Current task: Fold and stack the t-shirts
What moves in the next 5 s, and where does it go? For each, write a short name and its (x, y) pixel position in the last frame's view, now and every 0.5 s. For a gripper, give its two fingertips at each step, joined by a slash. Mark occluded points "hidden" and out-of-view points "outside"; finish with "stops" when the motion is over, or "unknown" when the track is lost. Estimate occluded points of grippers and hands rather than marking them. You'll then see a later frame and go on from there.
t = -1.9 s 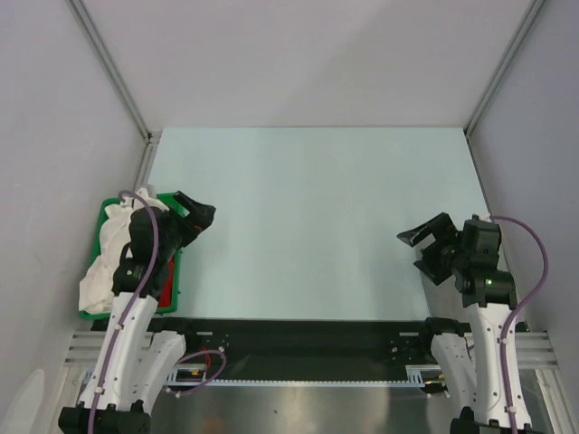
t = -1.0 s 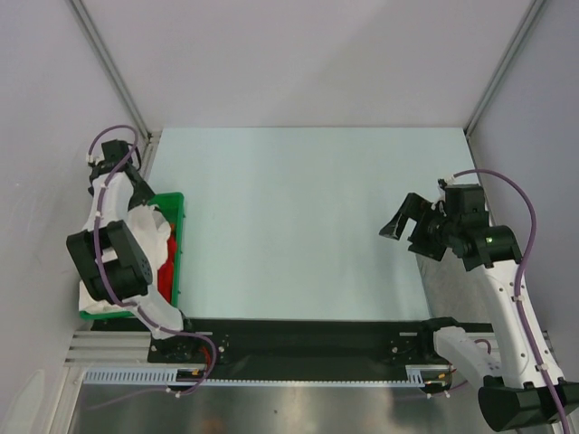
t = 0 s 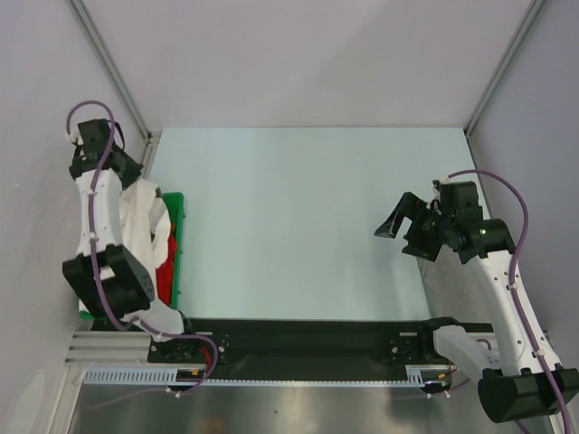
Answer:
white t-shirt with robot arm print: (128, 242) (112, 180) (243, 201) (294, 231) (291, 246) (293, 246) (297, 219) (321, 190) (309, 171) (303, 168) (307, 208)
robot's left gripper: (137, 177)/(137, 177) (71, 70)/(71, 70) (191, 25)/(191, 25) (221, 251)/(236, 241) (223, 239)/(246, 231) (239, 235)/(250, 232) (251, 194)/(251, 194) (252, 172)/(252, 172) (233, 151)/(233, 151) (194, 135)/(194, 135) (225, 127)/(225, 127)
robot's right gripper: (376, 233)/(402, 249) (377, 233)/(403, 249) (374, 230)/(400, 248) (352, 238)/(373, 246) (323, 227)/(341, 231) (313, 219)/(324, 221) (334, 175)/(334, 175) (421, 102)/(421, 102) (382, 70)/(382, 70) (432, 94)/(432, 94) (408, 86)/(408, 86)

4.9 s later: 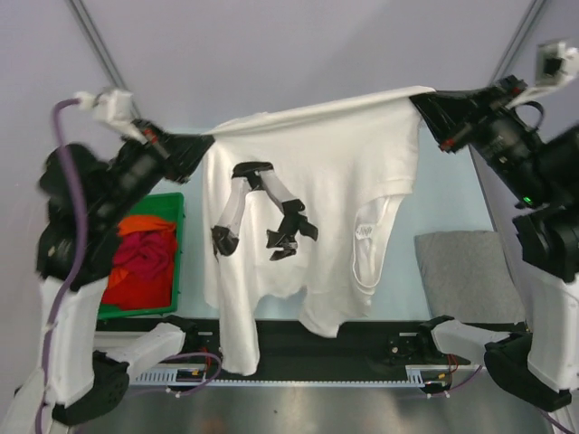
white t-shirt with robot arm print: (308, 206) (305, 223) (315, 224) (324, 225) (330, 225) stops
robot's left gripper: (212, 133)/(212, 133) (276, 149)/(276, 149) (235, 187)/(251, 185) (233, 260)/(242, 255) (231, 286)/(238, 277) (231, 275)/(234, 271) (232, 274)/(235, 270) (233, 254)/(233, 254) (238, 255)/(238, 255) (244, 258)/(244, 258) (246, 260)/(246, 260)
robot's right gripper: (415, 88)/(415, 88) (389, 142)/(389, 142) (398, 147)/(415, 154) (375, 179)/(404, 185) (349, 228)/(379, 233) (353, 233)/(383, 238) (352, 234)/(382, 240) (346, 252)/(375, 259) (345, 276)/(365, 290) (341, 293)/(351, 307) (340, 299)/(346, 310)

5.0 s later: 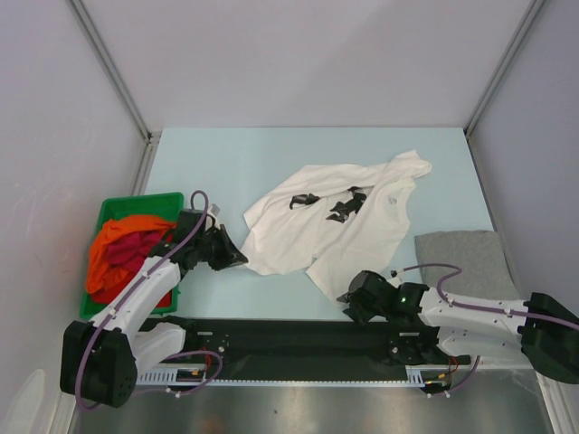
white t-shirt with robot arm print: (333, 225) (333, 225) (333, 225) (333, 224) (335, 197) (353, 140) (351, 150) (328, 193) (295, 148) (303, 159) (330, 221)
robot's left gripper: (246, 260)/(246, 260) (247, 260)/(247, 260) (247, 259)/(247, 259) (246, 259)/(246, 259) (230, 192)/(230, 192) (199, 84)/(199, 84) (73, 72)/(73, 72) (79, 17)/(79, 17) (68, 42)/(68, 42) outside (131, 96)/(131, 96)
robot's right gripper: (339, 299)/(345, 310) (335, 302)/(339, 310) (337, 302)/(341, 309) (344, 298)/(344, 298) (419, 163)/(419, 163) (503, 37)/(503, 37) outside outside outside outside outside

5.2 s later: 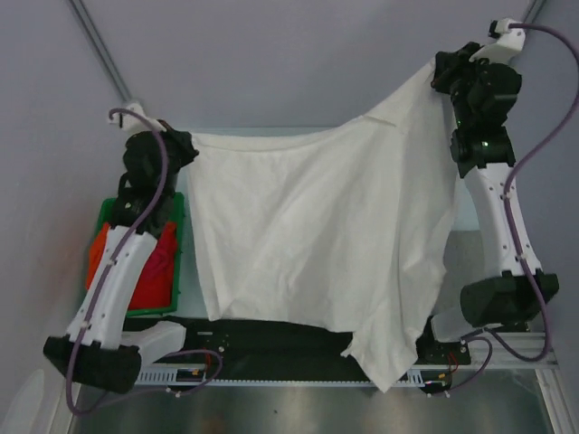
robot's left gripper: (187, 133)/(187, 133) (236, 179)/(236, 179) (221, 156)/(241, 147) (224, 218)/(244, 212) (236, 268)/(246, 264) (240, 275)/(243, 274) (229, 266)/(229, 266) (221, 264)/(221, 264) (212, 263)/(216, 261) (208, 284)/(221, 273) (216, 304)/(223, 293)
robot's right gripper: (441, 52)/(441, 52) (393, 125)/(393, 125) (396, 104)/(406, 108) (377, 150)/(395, 161) (344, 204)/(365, 209) (357, 220)/(378, 226) (359, 234)/(380, 239) (360, 243)/(382, 249) (362, 250)/(385, 255) stops

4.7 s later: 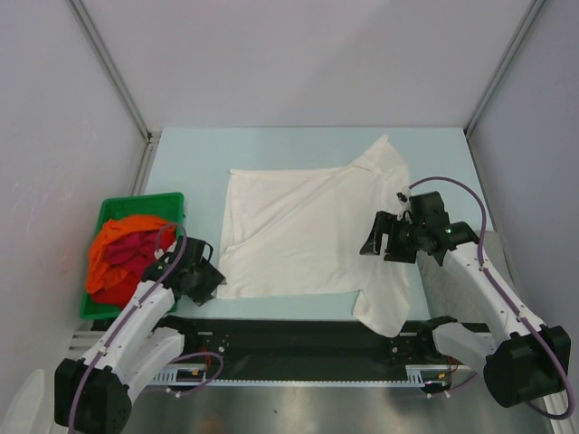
white t-shirt with robot arm print: (326, 234) (326, 233) (326, 231) (327, 229) (328, 226) (328, 217) (329, 216) (329, 216) (329, 216) (327, 213) (329, 159)
robot's left gripper: (212, 295)/(223, 283) (216, 303)/(223, 293) (220, 291)/(220, 291) (201, 245)/(201, 245) (200, 224)/(200, 224) (197, 224)/(197, 224) (198, 225)/(198, 225) (203, 226)/(203, 226) (203, 226)/(203, 226) (203, 225)/(203, 225) (195, 147)/(195, 147)
robot's right gripper: (362, 251)/(384, 257) (364, 250)/(386, 257) (364, 251)/(389, 260) (371, 267)/(395, 280) (380, 274)/(385, 277) (353, 226)/(367, 232) (380, 262)/(399, 274) (387, 285)/(399, 297) (387, 285)/(394, 293) (391, 280)/(391, 280) (455, 103)/(455, 103)

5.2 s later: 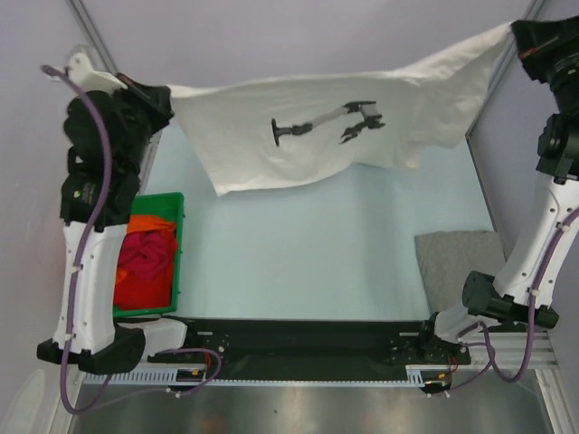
white t-shirt with robot arm print: (331, 123) (296, 127) (321, 229) (318, 226) (315, 222) (314, 215) (284, 93) (291, 93) (311, 208) (312, 225) (315, 222)
robot's left gripper: (165, 87)/(165, 87) outside (50, 91)/(50, 91) (187, 151)/(187, 151) (209, 161)/(209, 161) (206, 143)/(206, 143) (132, 31)/(132, 31) (17, 33)/(17, 33) (35, 68)/(35, 68) (177, 143)/(177, 143) (204, 156)/(204, 156)
robot's right gripper: (519, 23)/(519, 23) outside outside (439, 105)/(439, 105) (400, 133)/(400, 133) (405, 88)/(405, 88) (481, 12)/(481, 12) outside outside (422, 85)/(422, 85) (383, 118)/(383, 118)

